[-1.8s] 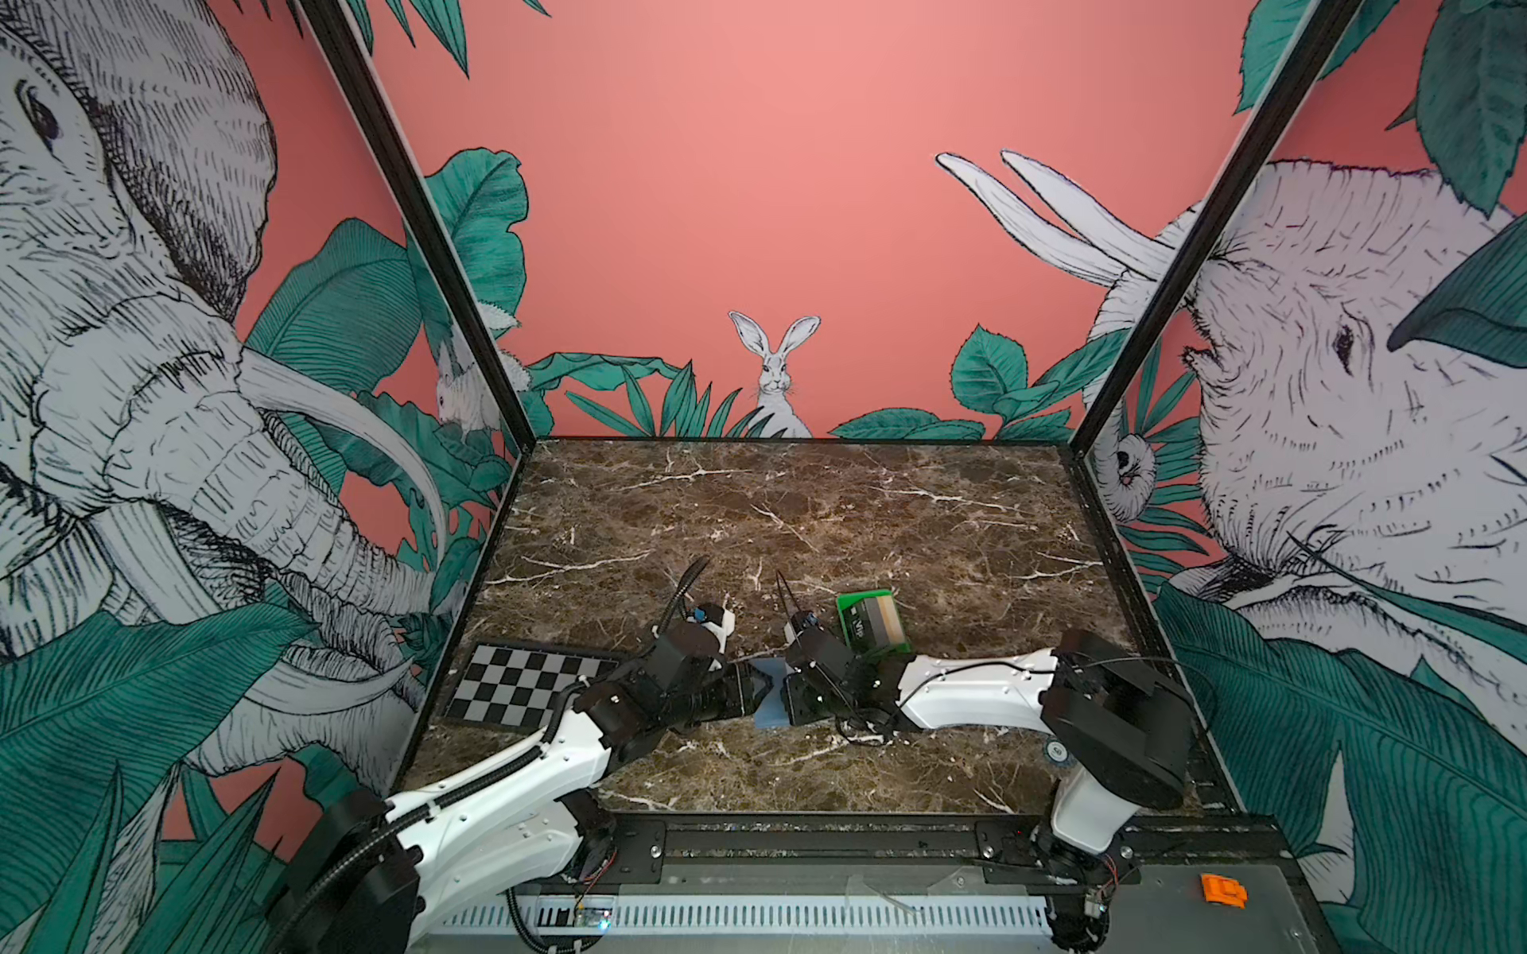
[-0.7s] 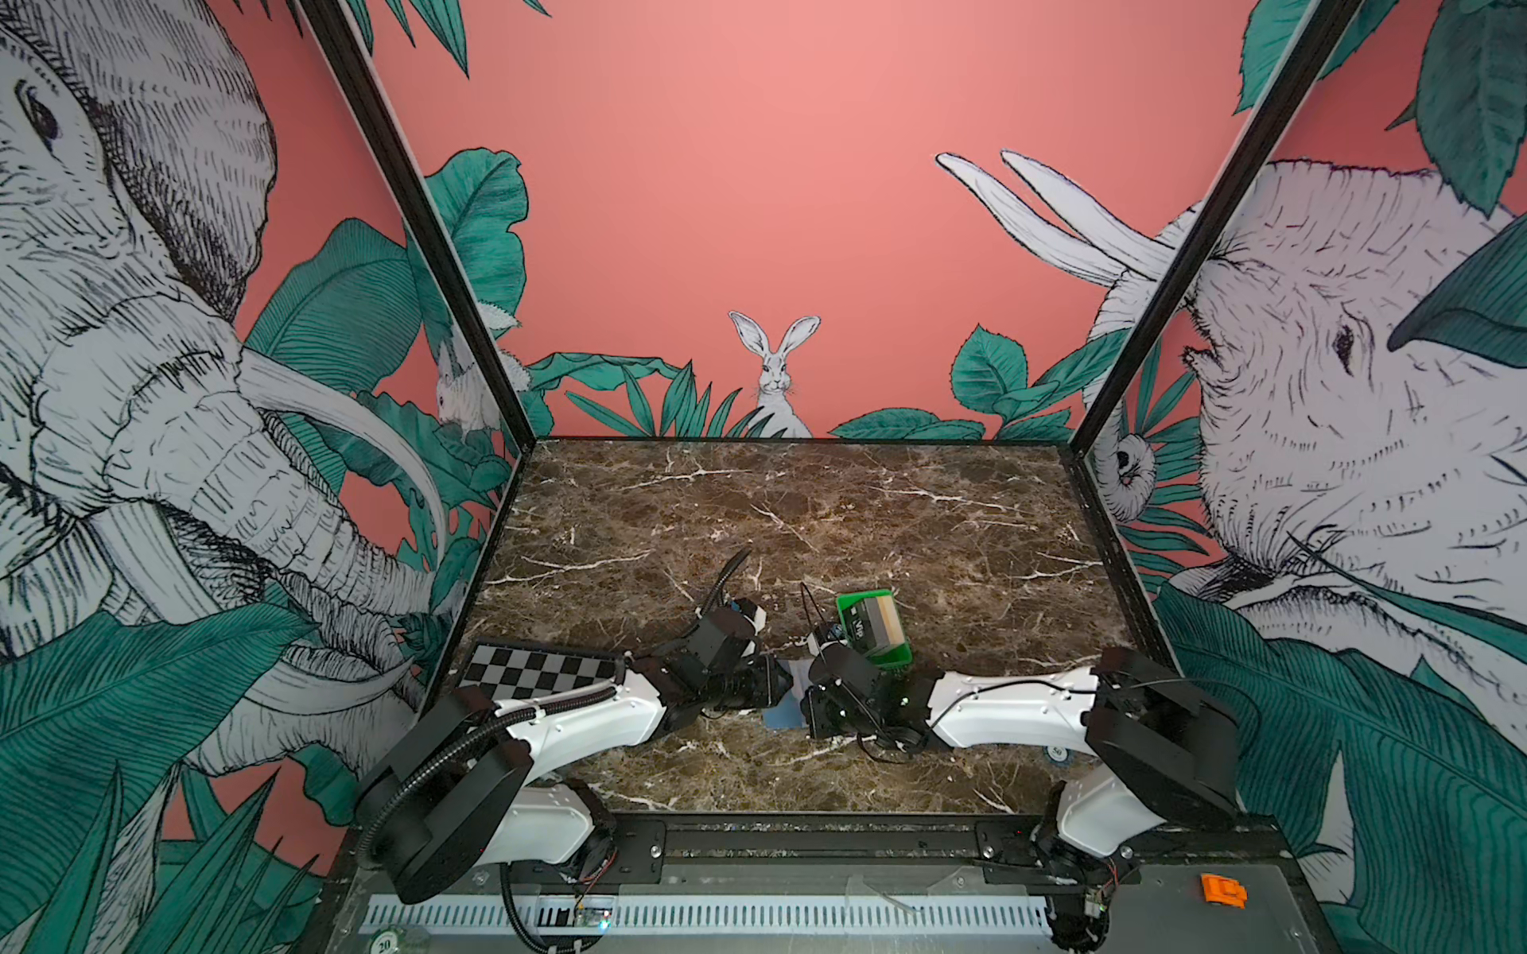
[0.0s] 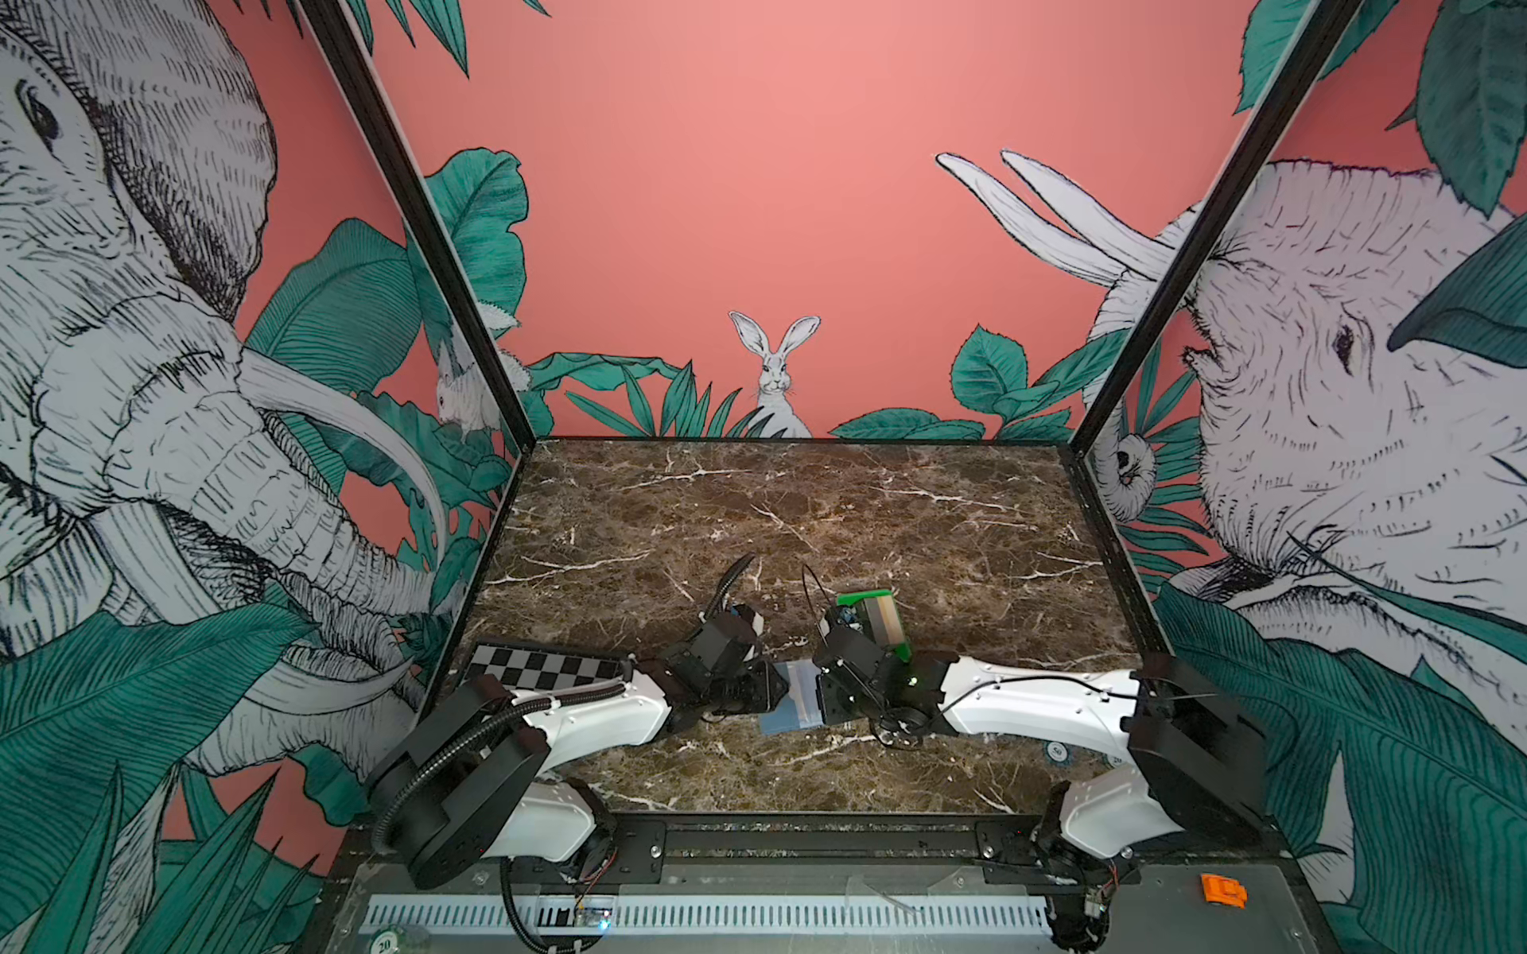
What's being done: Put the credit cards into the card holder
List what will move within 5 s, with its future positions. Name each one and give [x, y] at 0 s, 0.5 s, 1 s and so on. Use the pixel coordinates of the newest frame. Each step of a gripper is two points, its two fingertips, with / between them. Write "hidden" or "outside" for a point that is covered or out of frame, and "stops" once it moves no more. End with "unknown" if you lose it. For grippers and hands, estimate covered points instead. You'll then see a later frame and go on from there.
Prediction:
right gripper: [818, 684]/[823, 715] [818, 686]/[825, 719] [831, 695]/[838, 727] [848, 704]/[853, 736] [846, 711]/[852, 736] [828, 713]/[838, 735] [826, 705]/[838, 730] [813, 693]/[827, 720] stops

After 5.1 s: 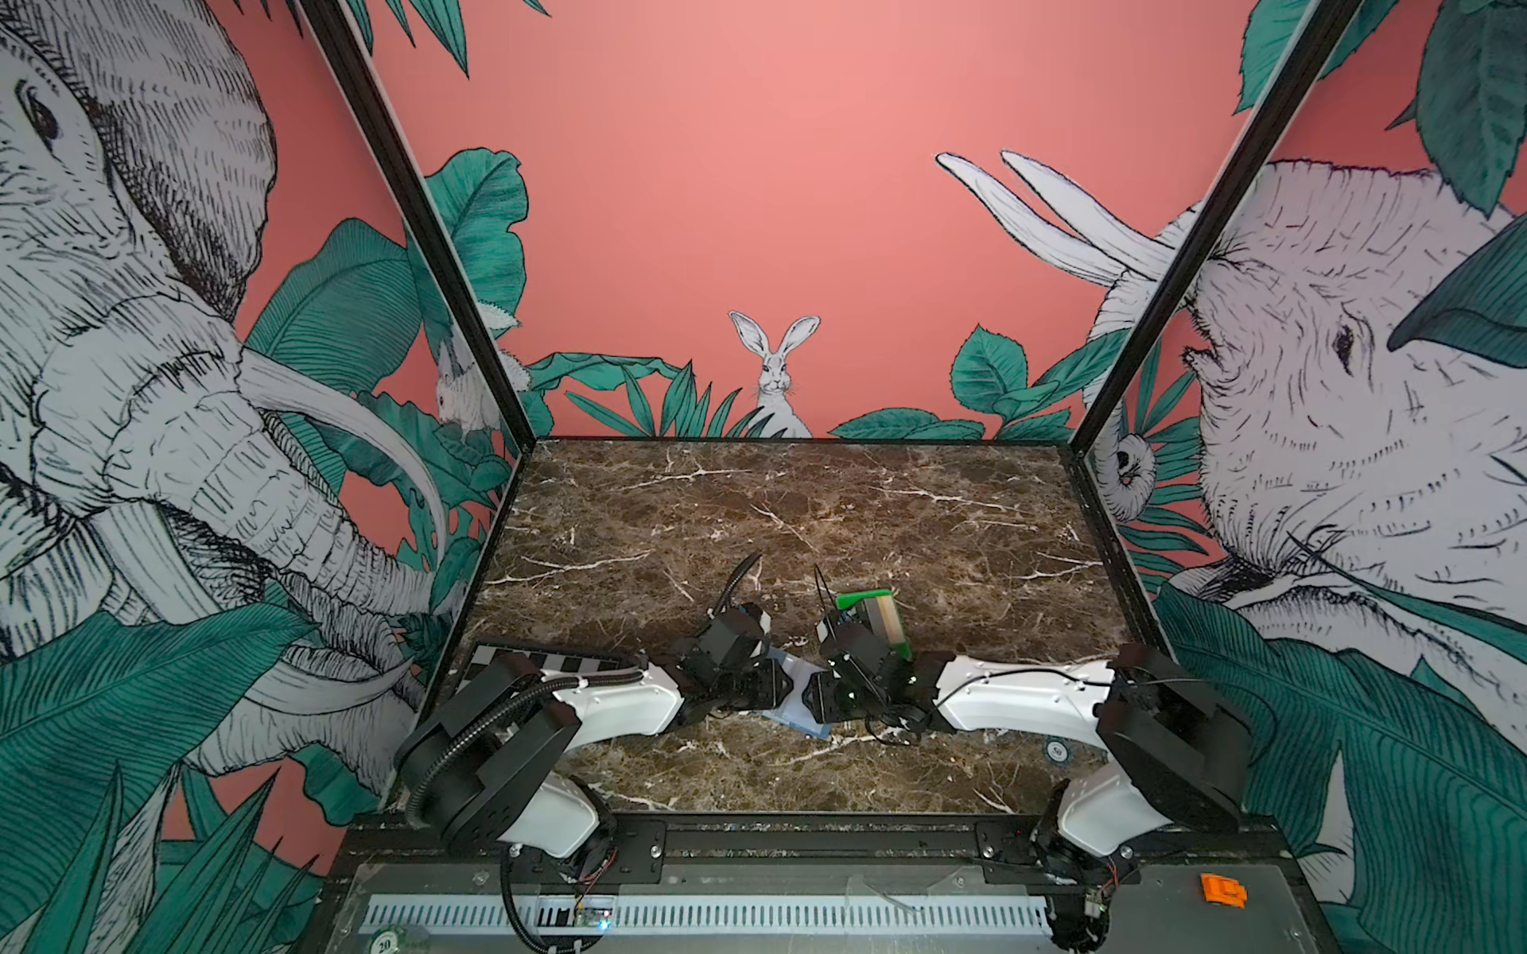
blue card holder: [794, 692] [787, 692] [771, 694] stops
left gripper: [794, 680]/[785, 699] [784, 684]/[774, 703] [767, 690]/[757, 707] [770, 684]/[760, 704] [791, 662]/[777, 688] [810, 642]/[801, 662] [837, 622]/[831, 643] [858, 612]/[854, 634] [868, 608]/[866, 634] stops
right gripper: [804, 692]/[816, 718] [804, 679]/[813, 704] [812, 678]/[820, 704] [813, 686]/[821, 715] [831, 679]/[840, 710] [869, 650]/[877, 681] [863, 619]/[870, 650] [867, 612]/[874, 643] [876, 611]/[880, 642] [883, 608]/[888, 637] [892, 606]/[897, 634]

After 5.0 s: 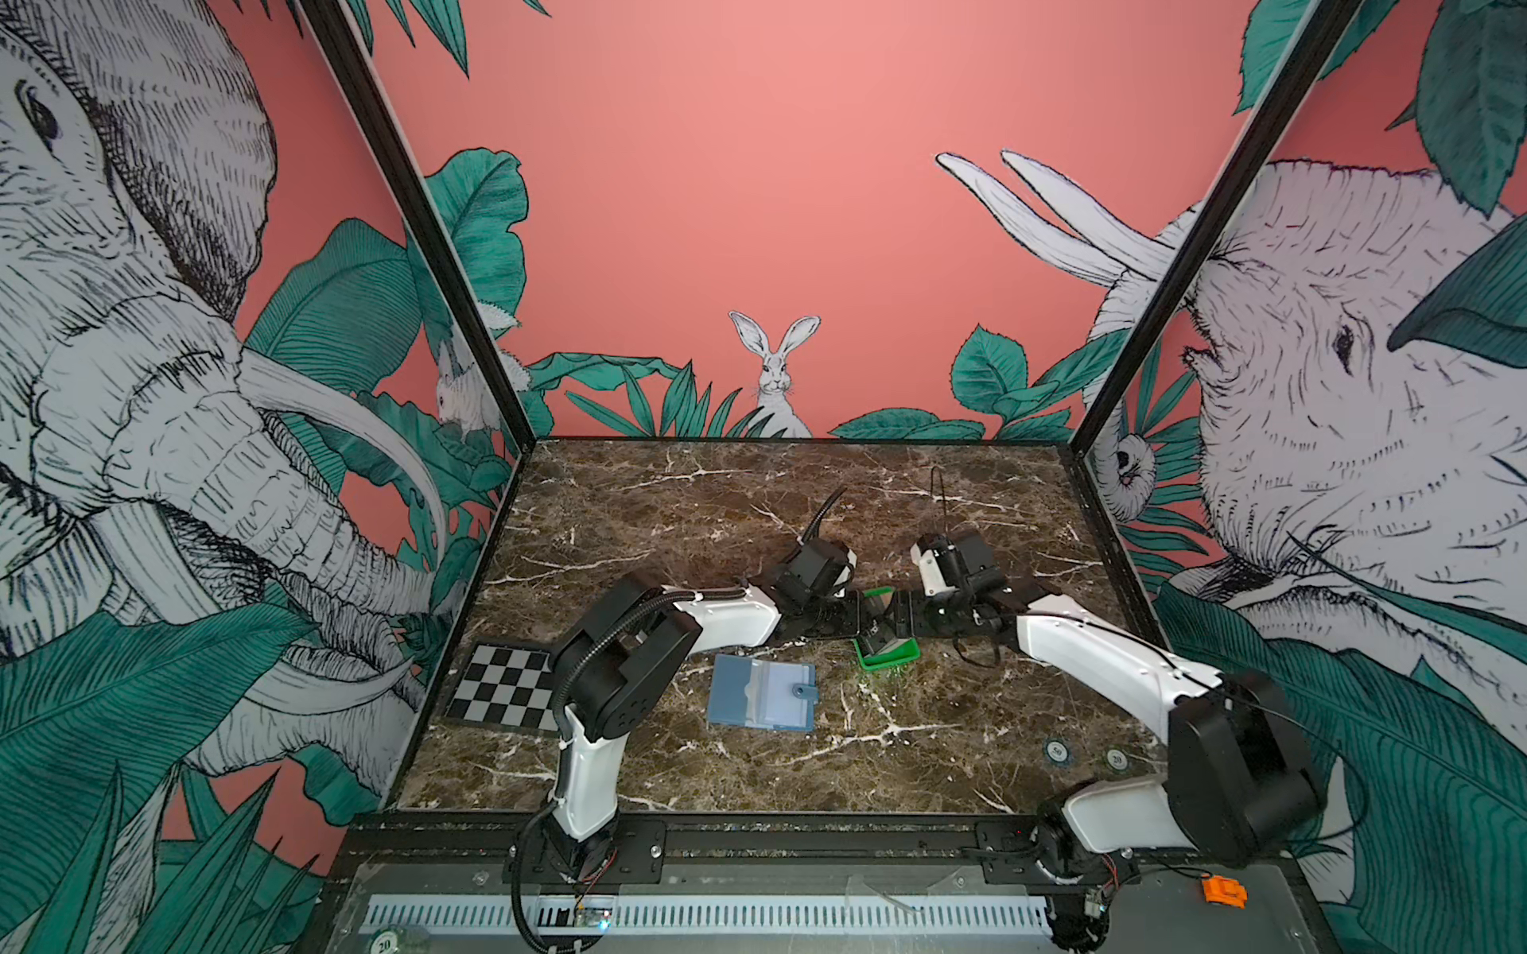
black credit card: [873, 625] [872, 625] [871, 625] [869, 625] [866, 622] [847, 622] [830, 620] [823, 617] stops
left gripper: [876, 611]/[873, 632] [874, 612]/[872, 632] [873, 613]/[871, 632] [857, 618]/[850, 635] [833, 630]/[823, 644] [813, 640]/[802, 657] [800, 652]/[789, 670] [801, 654]/[789, 671] [807, 636]/[795, 655] [809, 632]/[797, 649] [806, 615]/[797, 634]
right gripper: [892, 606]/[897, 634] [889, 618]/[896, 637] [888, 625]/[895, 639] [890, 626]/[897, 641] [880, 632]/[888, 644] [858, 635]/[862, 645] [841, 634]/[843, 644] stops

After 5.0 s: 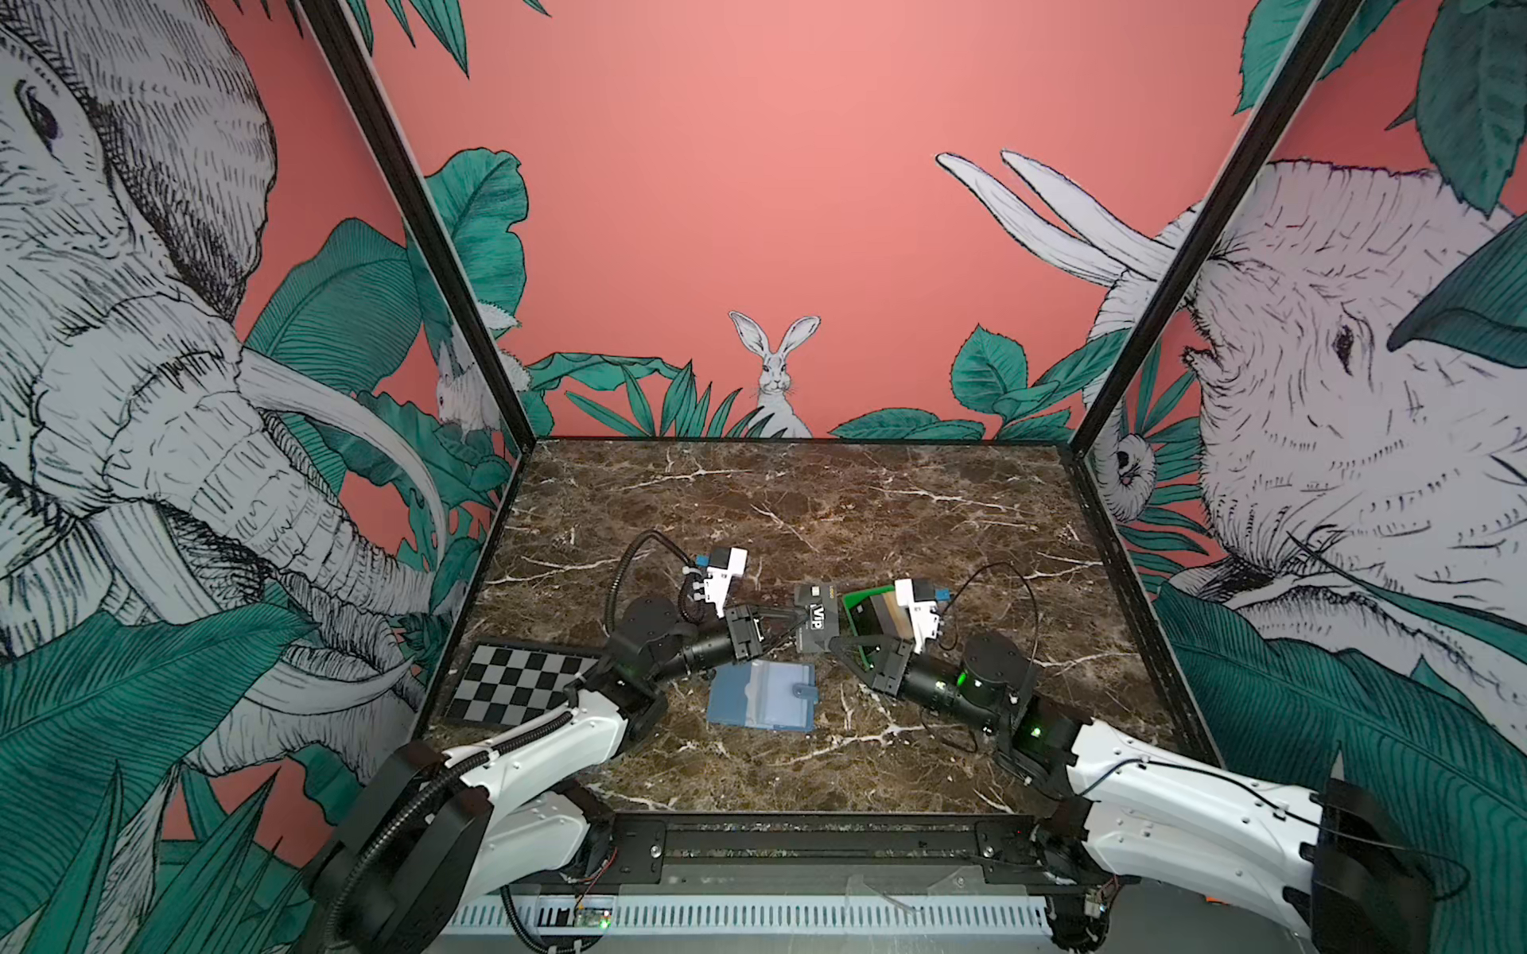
black credit card: [816, 618] [814, 620] [788, 635] [766, 653] [757, 670] [751, 679] stops
left gripper: [806, 615]/[797, 634] [804, 618]/[802, 627] [779, 634]/[776, 643] [756, 653]/[754, 663] [748, 669]/[746, 679] [744, 676]/[741, 686] stops
right gripper: [833, 637]/[833, 649] [830, 639]/[830, 653] [822, 670]/[824, 693] [811, 696]/[816, 727] stops

